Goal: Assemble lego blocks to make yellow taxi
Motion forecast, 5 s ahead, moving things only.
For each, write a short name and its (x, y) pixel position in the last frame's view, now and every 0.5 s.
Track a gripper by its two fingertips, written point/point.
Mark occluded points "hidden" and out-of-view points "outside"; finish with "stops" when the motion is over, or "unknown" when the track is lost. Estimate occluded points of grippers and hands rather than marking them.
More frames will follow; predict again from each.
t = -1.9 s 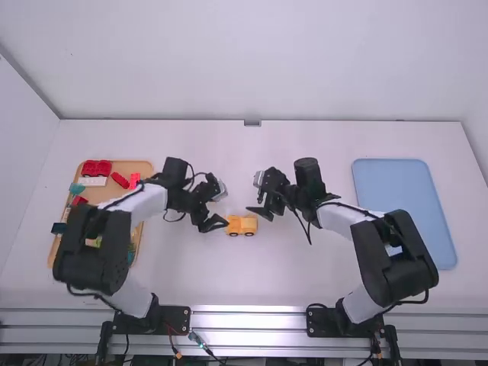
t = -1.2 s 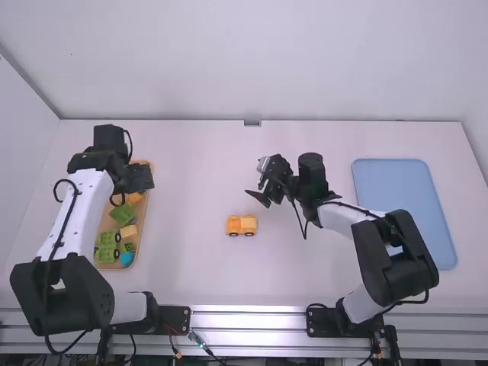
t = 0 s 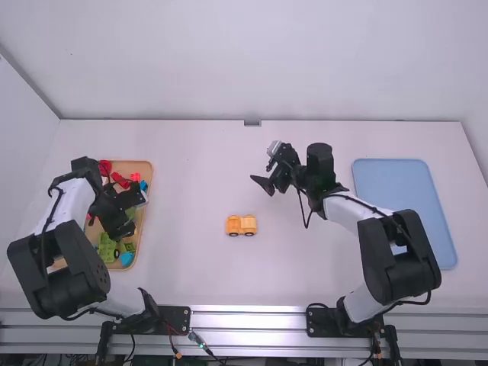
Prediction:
robot's left gripper: (119, 209)/(132, 234) (125, 221)/(132, 240) (115, 198)/(124, 226) (124, 211)/(131, 238) (124, 225)/(132, 252) (124, 226)/(132, 246) (121, 225)/(130, 244) (123, 227)/(130, 243) (124, 228)/(127, 244) (127, 228)/(130, 242) (125, 226)/(129, 240)

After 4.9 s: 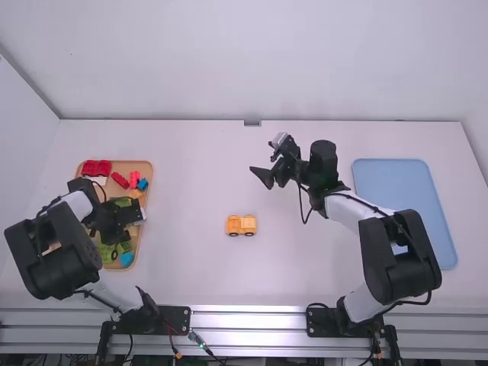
pale yellow lego brick: (129, 231) (129, 232) (129, 231) (130, 221) (149, 205) (186, 204) (213, 212) (213, 213) (208, 215) (208, 221) (208, 222)
robot's left gripper: (125, 225)/(129, 239) (127, 230)/(129, 240) (127, 231)/(129, 239) (127, 227)/(130, 234) (137, 199)/(140, 206) (187, 200)/(187, 208) (212, 212)/(215, 219) (205, 213)/(213, 214) (200, 224)/(206, 217) (207, 224)/(210, 216) (205, 229)/(207, 221)
robot's right gripper: (251, 168)/(268, 144) (251, 168)/(268, 144) (251, 168)/(268, 144) (251, 168)/(268, 144) (250, 168)/(268, 144) (251, 168)/(268, 144) (266, 162)/(284, 141) (272, 161)/(290, 140) stops

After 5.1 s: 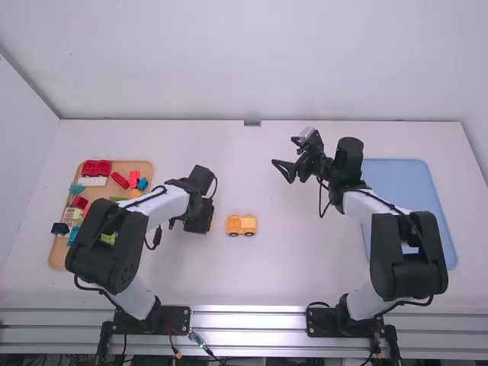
robot's left gripper: (206, 229)/(208, 220) (206, 229)/(209, 218) (207, 239)/(212, 210) (192, 202)/(214, 181) (164, 170)/(193, 182) (200, 183)/(200, 215) (207, 194)/(208, 225) (210, 202)/(208, 231) (210, 201)/(210, 230) (209, 206)/(211, 231) (214, 215)/(214, 230)
robot's right gripper: (272, 161)/(290, 139) (272, 161)/(290, 140) (272, 161)/(290, 140) (272, 161)/(290, 140) (272, 161)/(290, 140) (271, 163)/(288, 141) (264, 182)/(273, 154) (256, 197)/(264, 169) (249, 214)/(256, 185) stops

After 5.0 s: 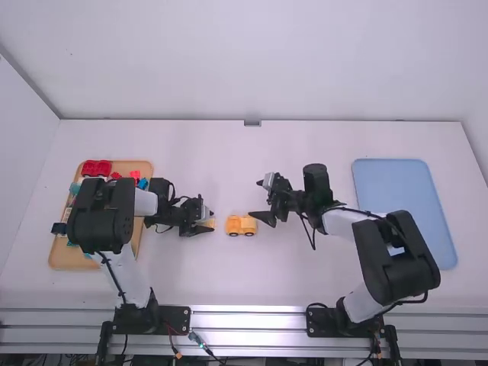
pale yellow lego brick: (207, 223) (207, 221) (209, 219) (210, 216) (212, 213) (219, 212) (233, 219) (233, 221) stops
robot's left gripper: (214, 215)/(214, 230) (212, 213)/(212, 230) (209, 217)/(209, 227) (211, 219)/(210, 228) (214, 211)/(214, 219) (220, 207)/(220, 216) (235, 216)/(234, 224) (235, 216)/(235, 225) (235, 218)/(235, 227) stops
robot's right gripper: (249, 213)/(257, 184) (249, 213)/(257, 185) (249, 213)/(256, 184) (250, 214)/(257, 186) (252, 223)/(259, 195) (247, 233)/(250, 205) (243, 234)/(246, 207) (243, 235)/(244, 210) (239, 235)/(240, 215) (240, 235)/(241, 218) (240, 237)/(239, 220)

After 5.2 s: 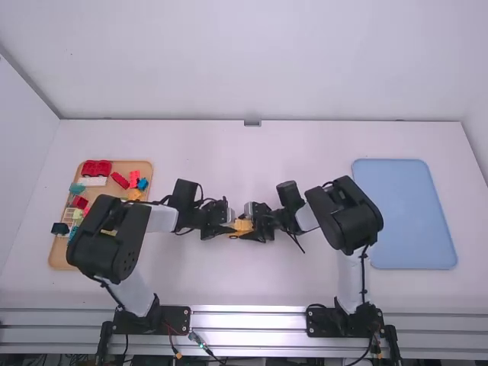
yellow lego car: (242, 228) (241, 229) (241, 229) (241, 229) (240, 226) (247, 221) stops
pale yellow lego brick: (233, 226) (231, 226) (232, 226) (232, 227) (232, 224) (239, 218) stops
robot's left gripper: (236, 222)/(236, 230) (234, 208)/(236, 237) (235, 221)/(235, 221) (237, 227)/(237, 227) (231, 209)/(233, 217) (179, 156)/(201, 180) (173, 157)/(196, 178) (173, 158)/(196, 179) (143, 173)/(174, 174) (104, 172)/(136, 170) (112, 173)/(126, 181)
robot's right gripper: (240, 237)/(239, 220) (239, 238)/(238, 220) (239, 238)/(238, 220) (240, 238)/(239, 220) (239, 236)/(239, 219) (245, 230)/(246, 212) (248, 233)/(249, 208) (249, 220)/(254, 192) (265, 197)/(278, 168) (262, 191)/(277, 163) (264, 187)/(280, 160)

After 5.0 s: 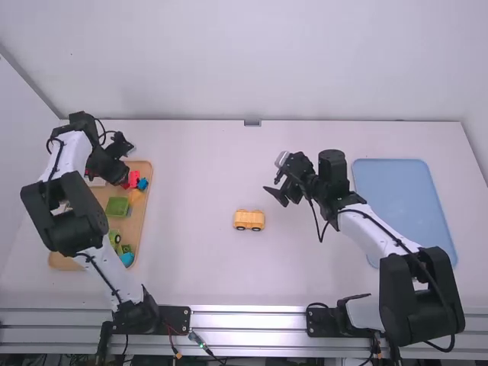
orange-yellow lego brick: (135, 195) (135, 195) (135, 195) (135, 195) (135, 195) (135, 193) (135, 188) (158, 182) (196, 200) (213, 215) (215, 218)
robot's left gripper: (112, 173)/(126, 181) (125, 183)/(135, 194) (129, 189)/(138, 199) (129, 190)/(138, 200) (130, 192)/(139, 202) (133, 195)/(138, 200) (130, 191)/(135, 195) (145, 174)/(151, 179) (201, 202)/(202, 210) (211, 210)/(210, 219) (214, 215)/(214, 223)

